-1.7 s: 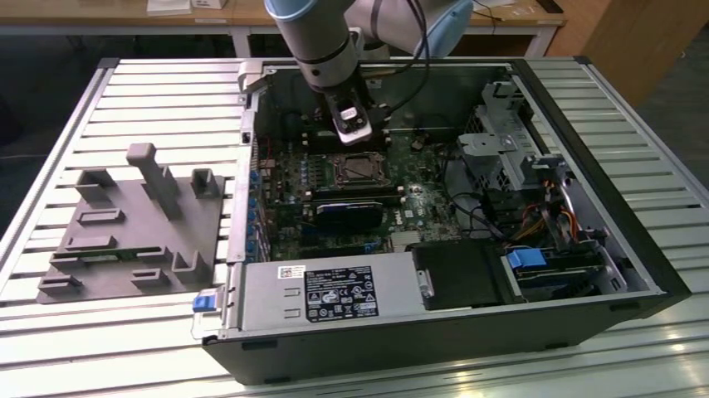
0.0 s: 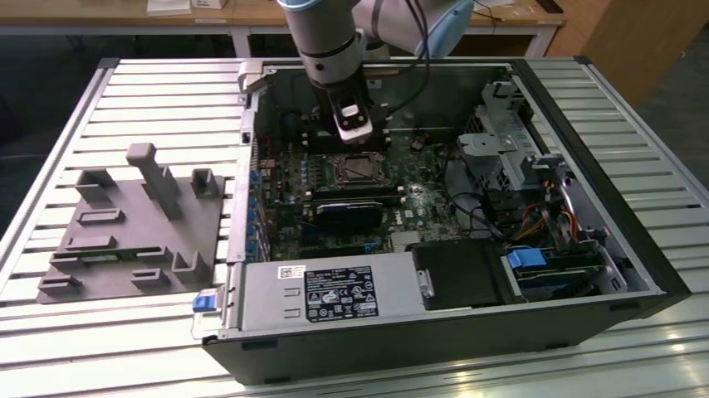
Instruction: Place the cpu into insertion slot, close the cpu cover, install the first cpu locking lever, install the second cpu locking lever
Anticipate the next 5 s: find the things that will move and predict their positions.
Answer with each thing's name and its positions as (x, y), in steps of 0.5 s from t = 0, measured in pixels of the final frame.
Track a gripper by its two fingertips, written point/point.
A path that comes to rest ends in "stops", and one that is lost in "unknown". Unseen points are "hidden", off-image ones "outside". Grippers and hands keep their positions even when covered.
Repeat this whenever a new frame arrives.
gripper: (359, 153)/(359, 153) (359, 155)/(359, 155) (358, 159)/(358, 159) (357, 162)/(357, 162) (356, 164)/(356, 164) (357, 166)/(357, 166) (360, 168)/(360, 168) stops

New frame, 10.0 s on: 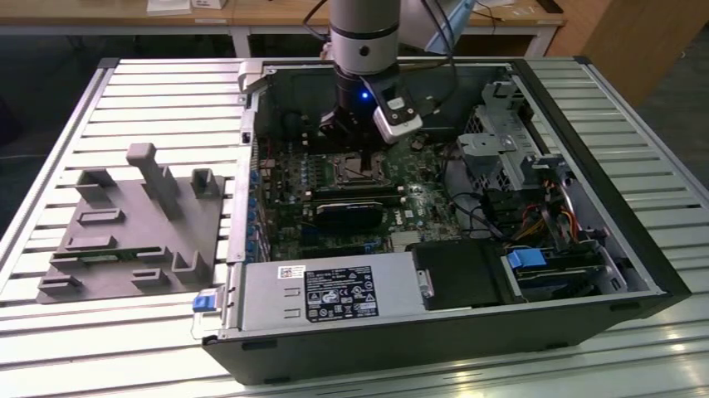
gripper: (367, 170)/(366, 170) (367, 173)/(366, 173) (365, 173)/(365, 173) (363, 175)/(363, 175) (362, 177)/(361, 177) (361, 178)/(361, 178) (360, 177)/(359, 177) (357, 177)/(357, 177) stops

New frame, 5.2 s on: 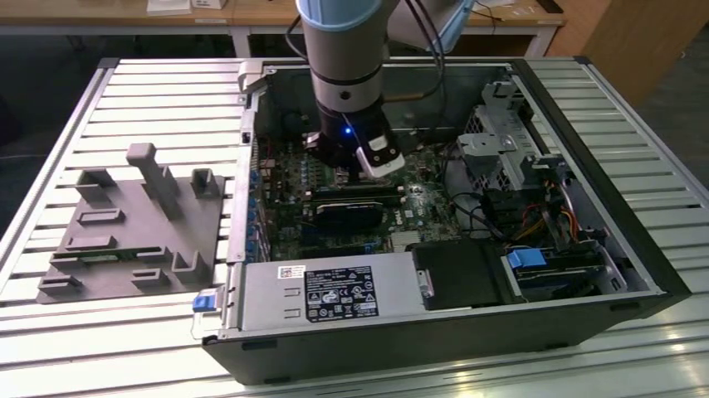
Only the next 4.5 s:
gripper: (355, 182)/(355, 182) (352, 181)/(352, 181) (349, 184)/(349, 184) (346, 185)/(346, 185) (344, 187)/(343, 187) (341, 188)/(341, 188) (340, 189)/(339, 189) stops

